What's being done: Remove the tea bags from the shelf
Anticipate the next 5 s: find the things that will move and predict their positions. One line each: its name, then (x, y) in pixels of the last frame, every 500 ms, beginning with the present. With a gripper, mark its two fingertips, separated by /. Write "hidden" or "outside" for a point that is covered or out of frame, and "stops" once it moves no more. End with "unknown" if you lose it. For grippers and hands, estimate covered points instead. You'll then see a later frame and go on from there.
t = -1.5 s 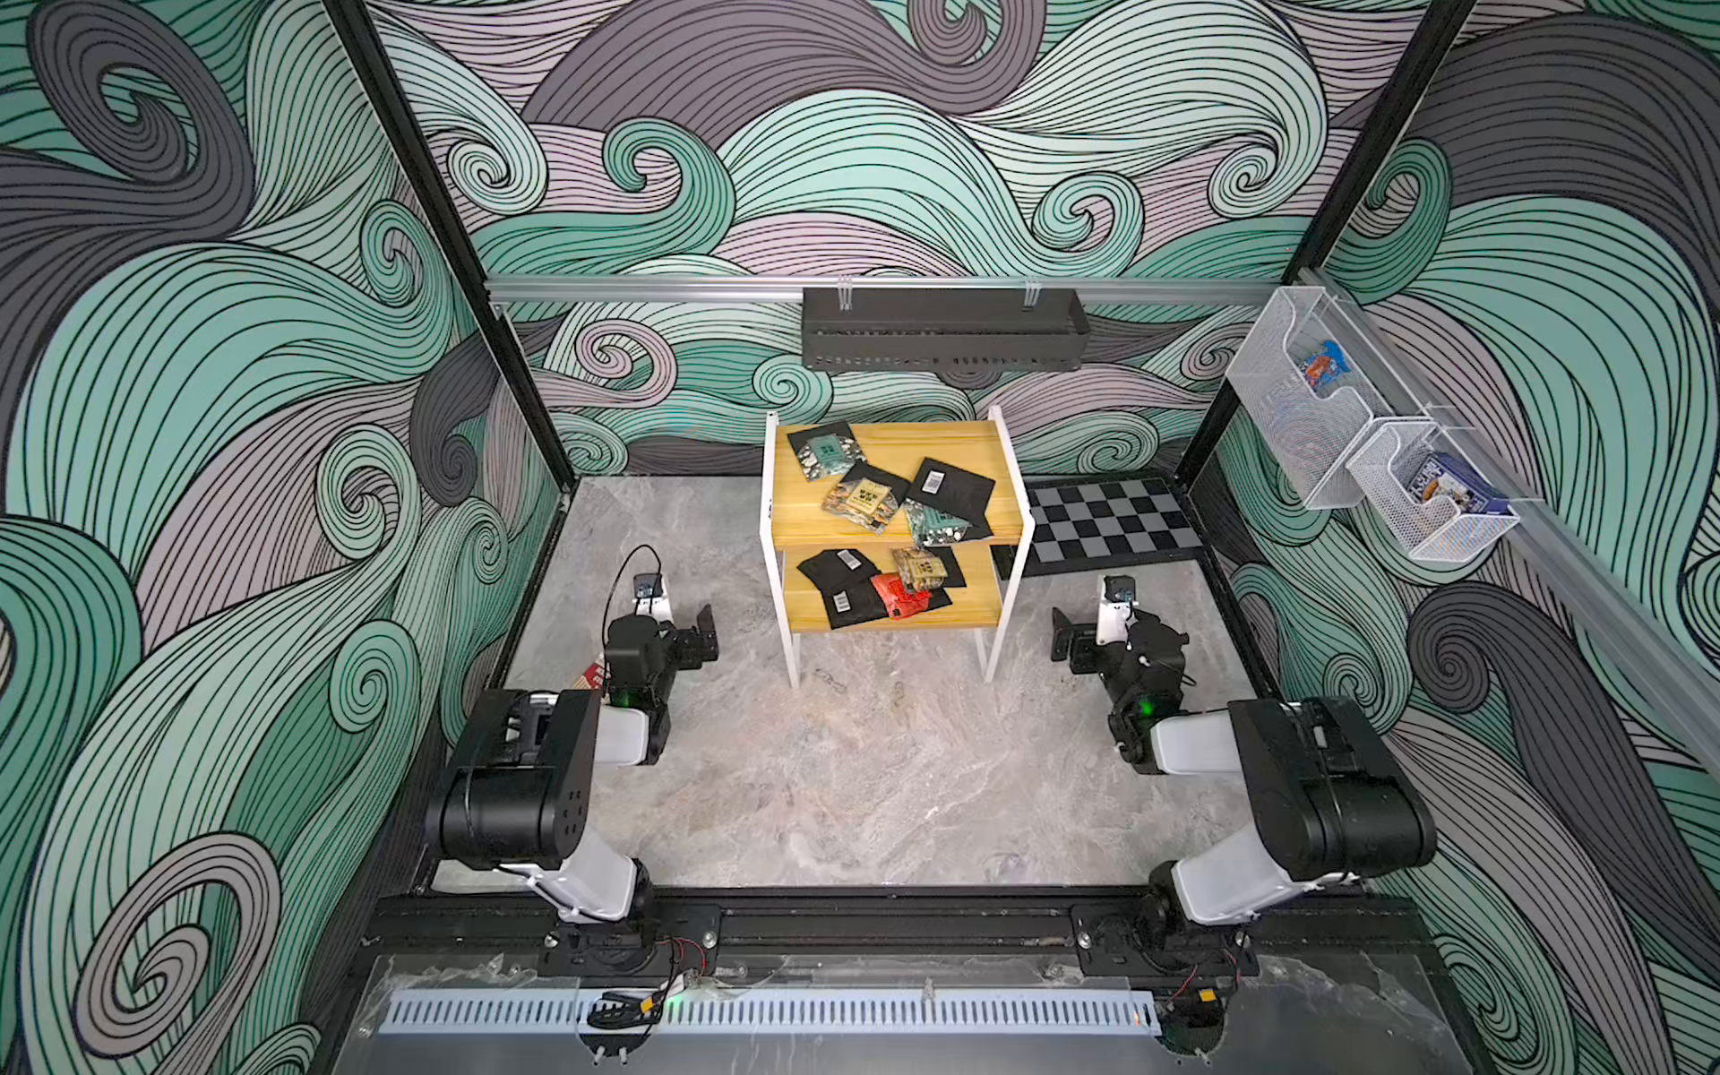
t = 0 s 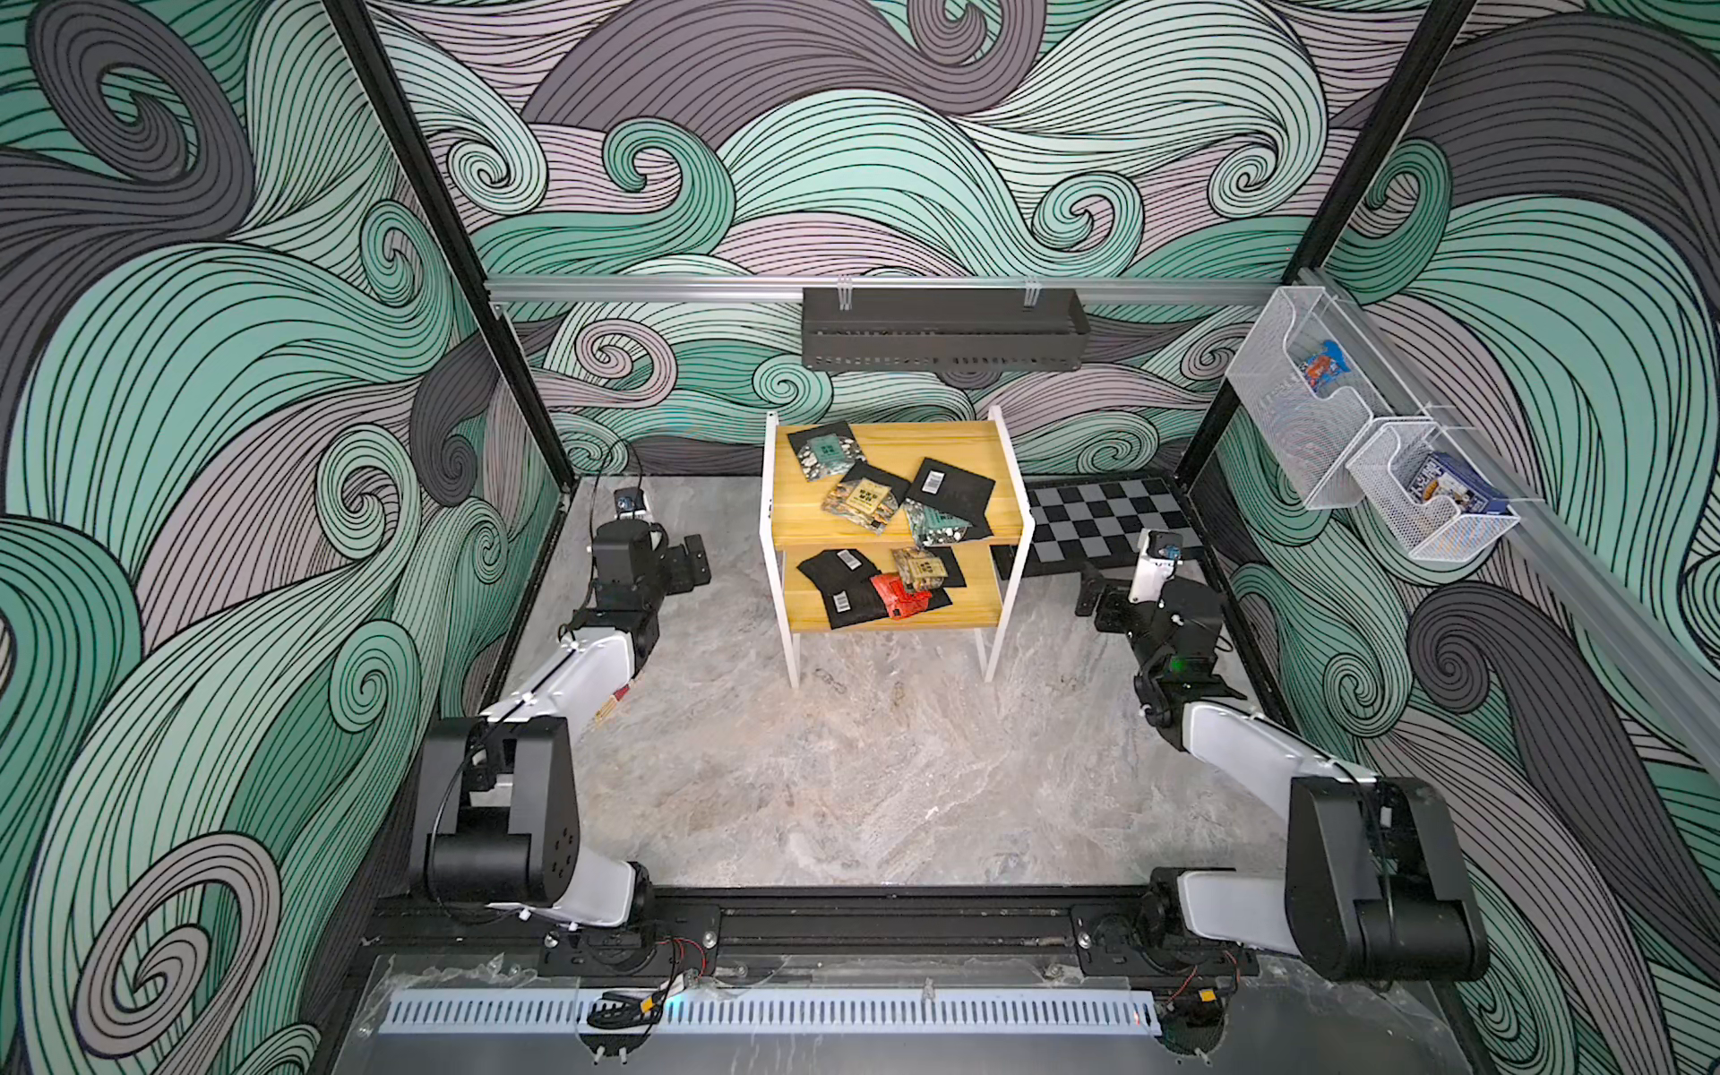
robot's left gripper: (634, 552)/(697, 540) (670, 540)/(716, 514) (659, 515)/(675, 472) (677, 460)/(713, 420) (692, 465)/(715, 420) (727, 487)/(761, 472) (741, 516)/(771, 509) (747, 520)/(764, 517) stops
robot's right gripper: (1084, 566)/(1151, 572) (1114, 517)/(1176, 539) (1126, 498)/(1162, 535) (1070, 466)/(1109, 491) (1029, 456)/(1072, 468) (935, 460)/(980, 453) (912, 500)/(959, 486) (909, 500)/(952, 485) (912, 499)/(948, 485) stops

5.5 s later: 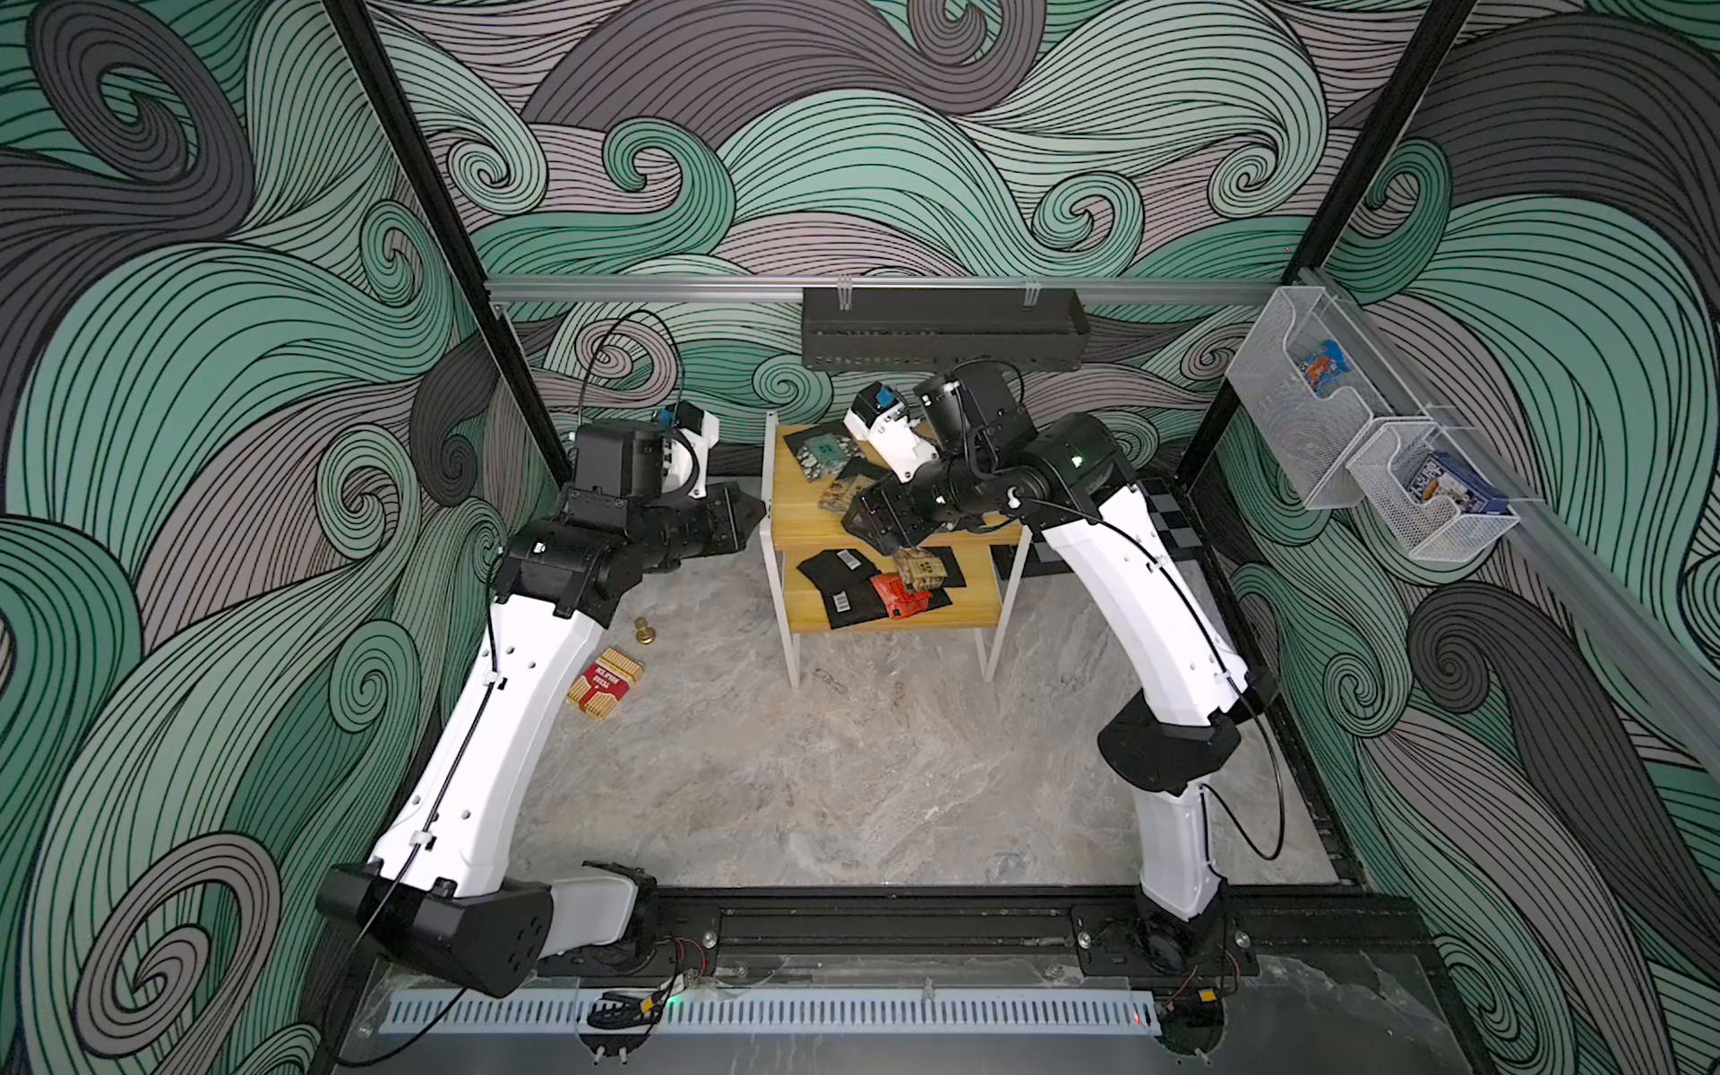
yellow patterned tea bag: (857, 492) (855, 497) (852, 503) (849, 510) (842, 512) (850, 504) (892, 495) (1002, 541) (1053, 616) (1070, 643) (1071, 648)
robot's left gripper: (757, 511)/(765, 510) (757, 511)/(765, 510) (757, 510)/(765, 509) (756, 510)/(764, 509) (755, 509)/(762, 508) (753, 510)/(763, 508) (737, 511)/(766, 506) (722, 566)/(753, 560) (722, 617)/(752, 609) stops
robot's right gripper: (848, 524)/(893, 492) (831, 531)/(871, 496) (826, 544)/(857, 510) (839, 549)/(863, 519) (837, 543)/(846, 531) (851, 535)/(852, 533) (896, 515)/(897, 513) (1014, 557)/(1016, 556) (1093, 607)/(1095, 607) (1088, 624)/(1090, 625) (1078, 631)/(1079, 631)

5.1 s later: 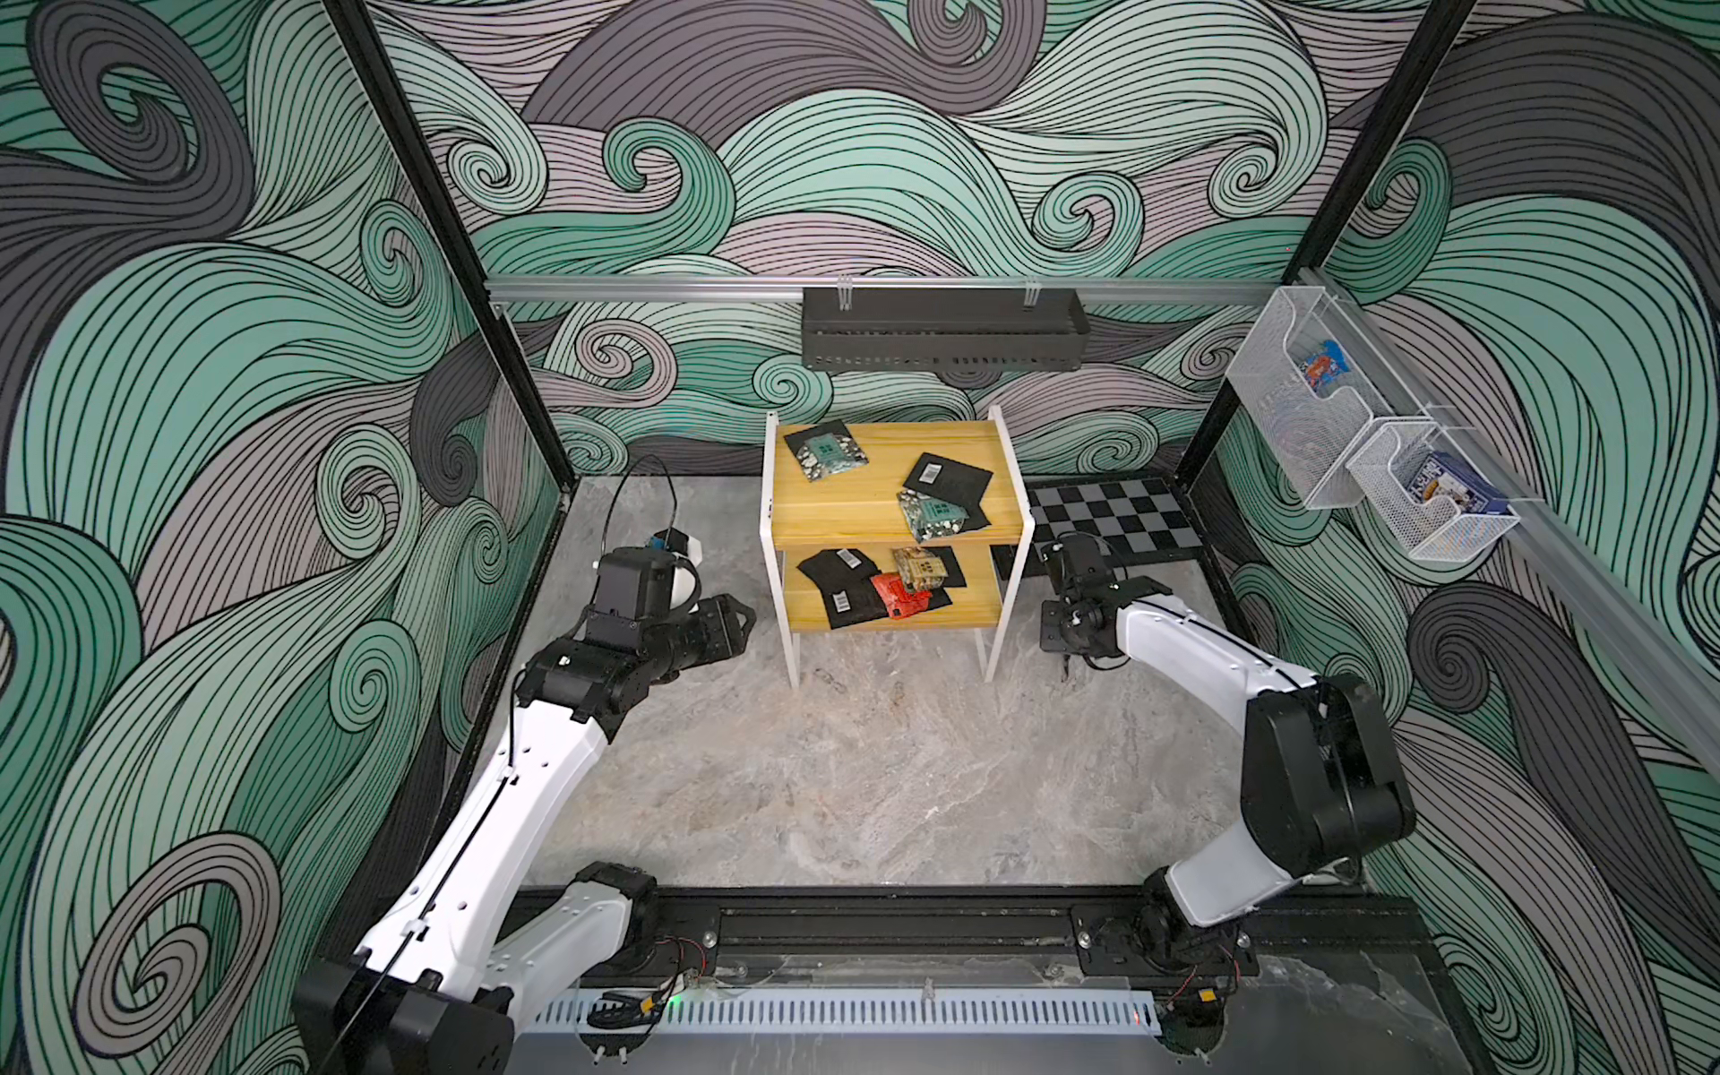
robot's left gripper: (725, 624)/(754, 616) (725, 623)/(755, 615) (725, 615)/(756, 607) (713, 564)/(751, 556) (720, 523)/(760, 514) (754, 523)/(789, 513) (765, 536)/(797, 526) stops
robot's right gripper: (1074, 635)/(1075, 635) (1046, 636)/(1067, 639) (1055, 595)/(1084, 601) (1068, 549)/(1108, 557) (1023, 540)/(1072, 525) (940, 589)/(975, 538) (915, 583)/(940, 527) (904, 569)/(926, 521) (905, 547)/(915, 527) (911, 543)/(914, 537) (923, 536)/(924, 534)

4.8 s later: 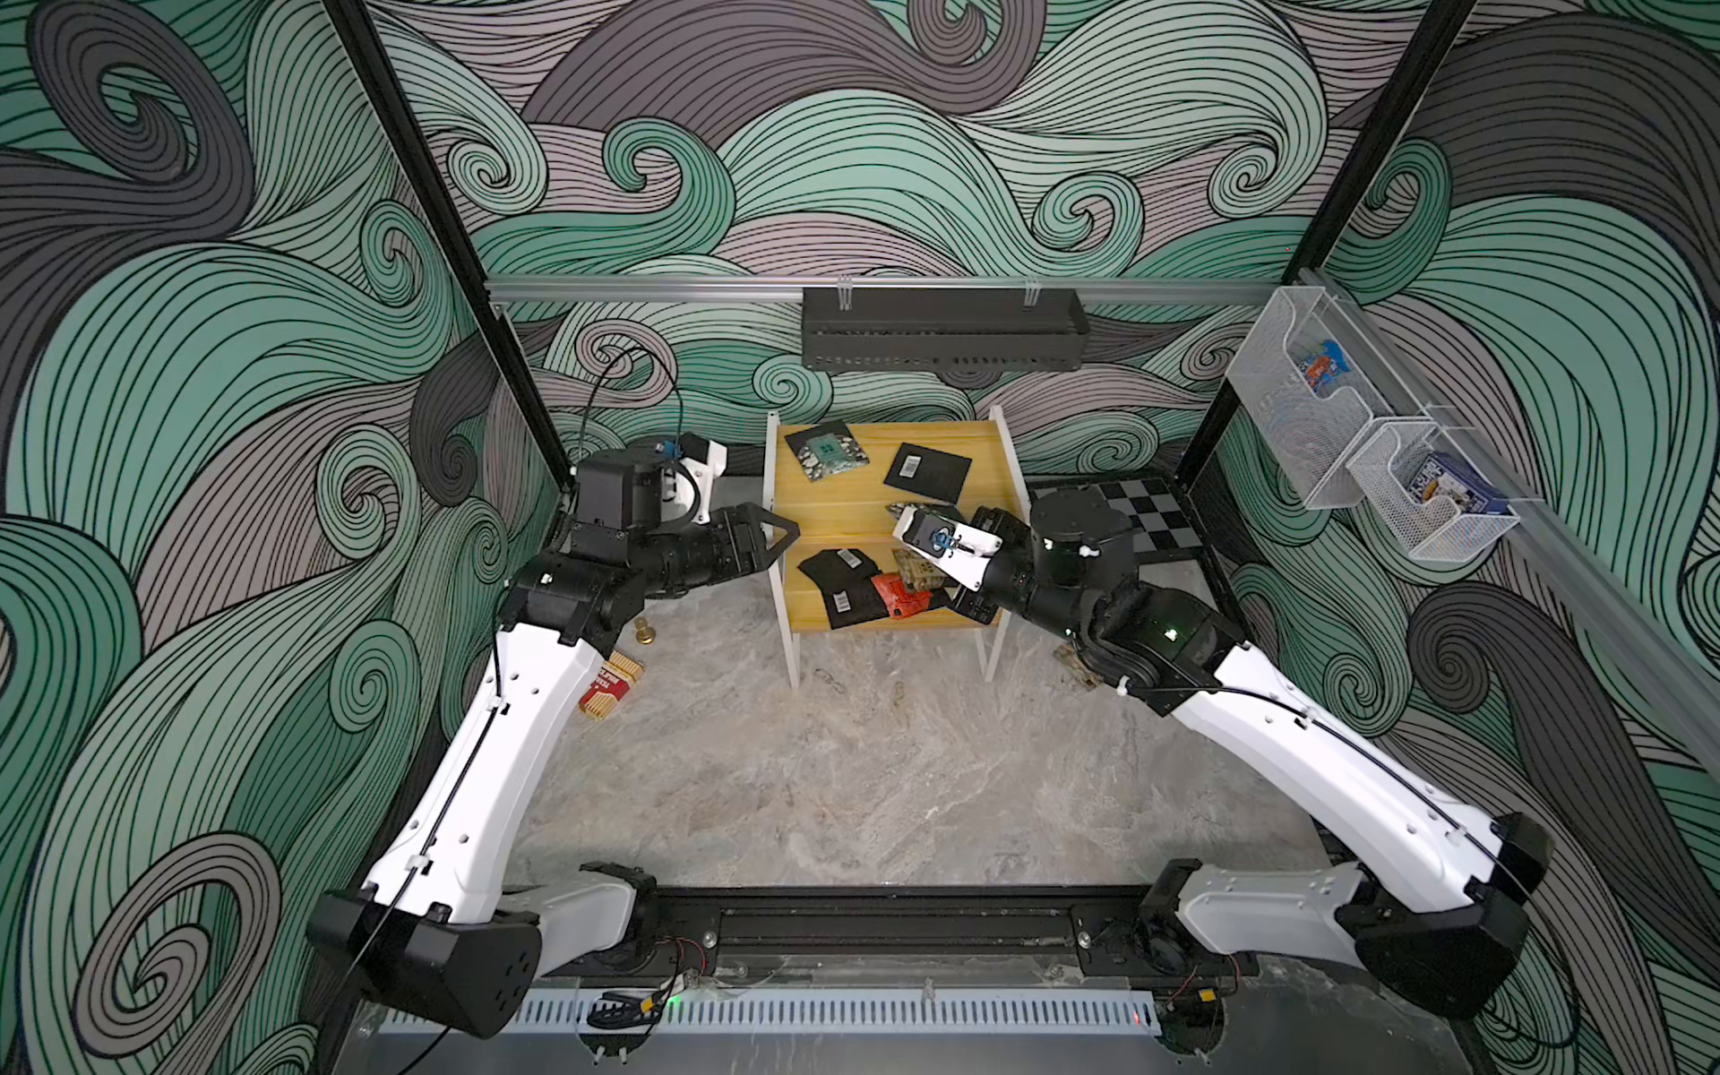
green patterned tea bag: (919, 513) (933, 524) (980, 543) (1043, 564) hidden (1153, 675) (1151, 698) (1149, 708) (1141, 708) stops
robot's left gripper: (765, 542)/(798, 531) (765, 542)/(797, 531) (765, 549)/(796, 539) (765, 551)/(796, 540) (765, 561)/(798, 550) (767, 568)/(799, 557) stops
robot's right gripper: (920, 537)/(921, 534) (941, 532)/(942, 530) (992, 549)/(994, 546) (1065, 568)/(1067, 567) (1136, 601)/(1138, 601) (1160, 650)/(1162, 651) (1156, 675)/(1158, 676) (1145, 677)/(1147, 677) (1128, 679)/(1130, 679) (1111, 674)/(1129, 679) (1105, 635)/(1133, 644)

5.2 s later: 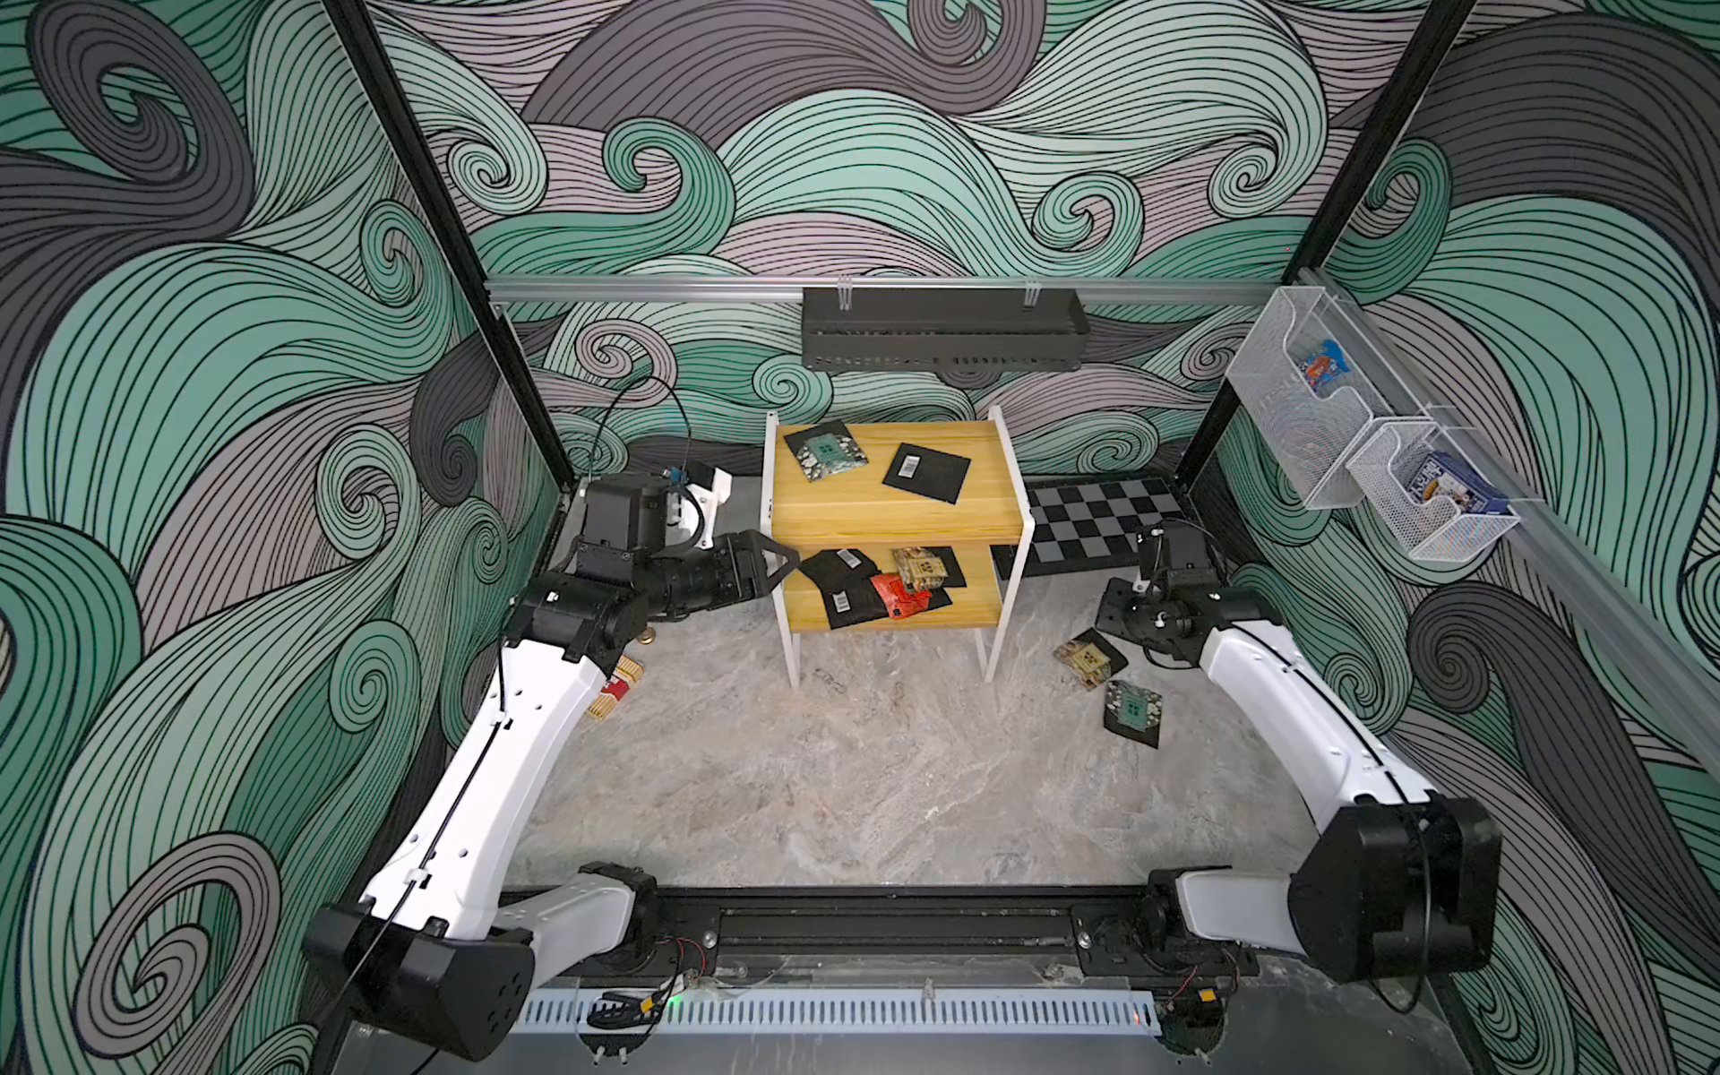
black tea bag with white label: (927, 473) (927, 473) (927, 473) (927, 473) (927, 474) (927, 481) (927, 488) (930, 500) (930, 507) stops
robot's left gripper: (766, 569)/(798, 559) (757, 545)/(790, 534) (750, 524)/(786, 510) (752, 529)/(787, 515) (754, 533)/(789, 518) (755, 533)/(789, 519) (755, 540)/(790, 526) stops
robot's right gripper: (1104, 610)/(1136, 621) (1090, 549)/(1135, 559) (1062, 509)/(1119, 507) (975, 483)/(1027, 464) (906, 484)/(958, 457) (879, 491)/(929, 464) (883, 509)/(932, 480) (884, 547)/(928, 507) (885, 564)/(924, 518) (883, 547)/(926, 489) (882, 552)/(923, 492)

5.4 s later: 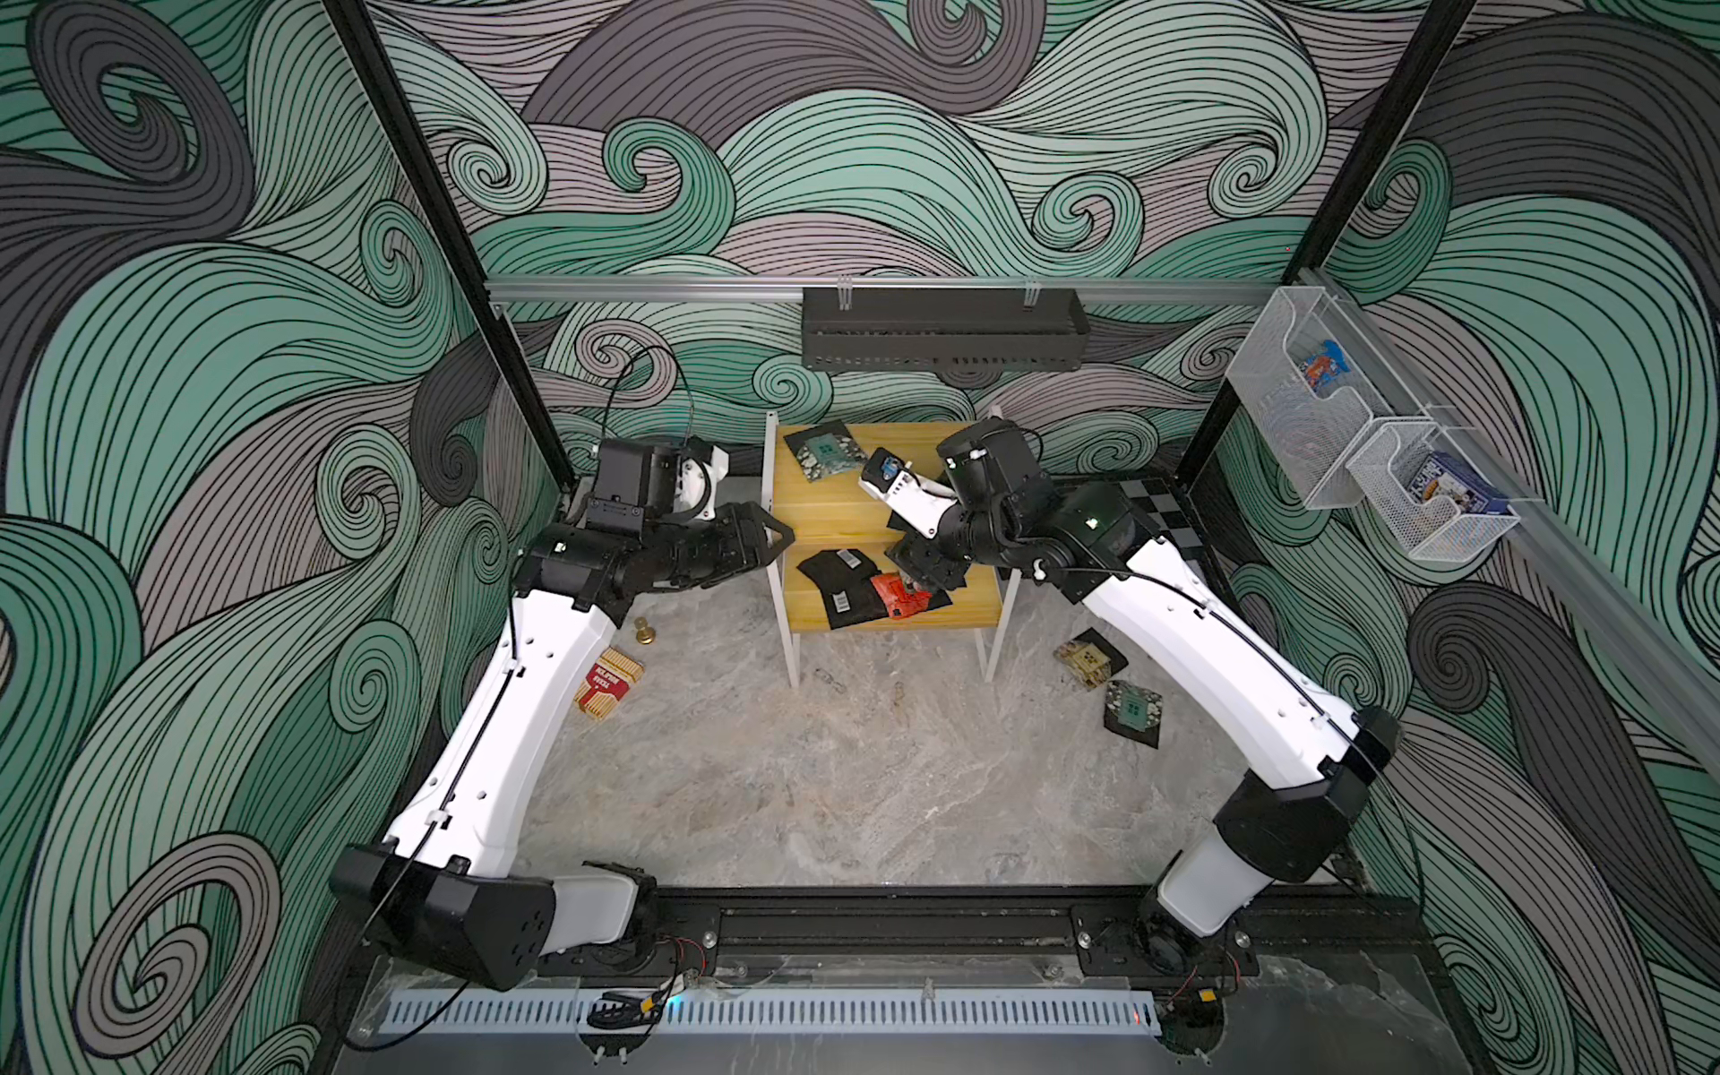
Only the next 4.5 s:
black tea bag with white label: (927, 519) (929, 528) (935, 531) (942, 533) (953, 546) (985, 577) (1056, 628) (1098, 685) (1094, 721) (1096, 736)
robot's left gripper: (757, 551)/(791, 536) (757, 550)/(791, 535) (757, 551)/(791, 536) (757, 550)/(791, 536) (755, 551)/(789, 537) (752, 561)/(786, 549) (758, 611)/(790, 600) (758, 634)/(790, 623) stops
robot's right gripper: (890, 554)/(922, 507) (907, 553)/(926, 524) (912, 543)/(920, 531) (918, 537)/(919, 535) (942, 527)/(943, 525) (984, 562)/(986, 561) (1065, 605)/(1067, 604) (1102, 646)/(1104, 646) (1093, 685)/(1095, 685) (1084, 707)/(1086, 707)

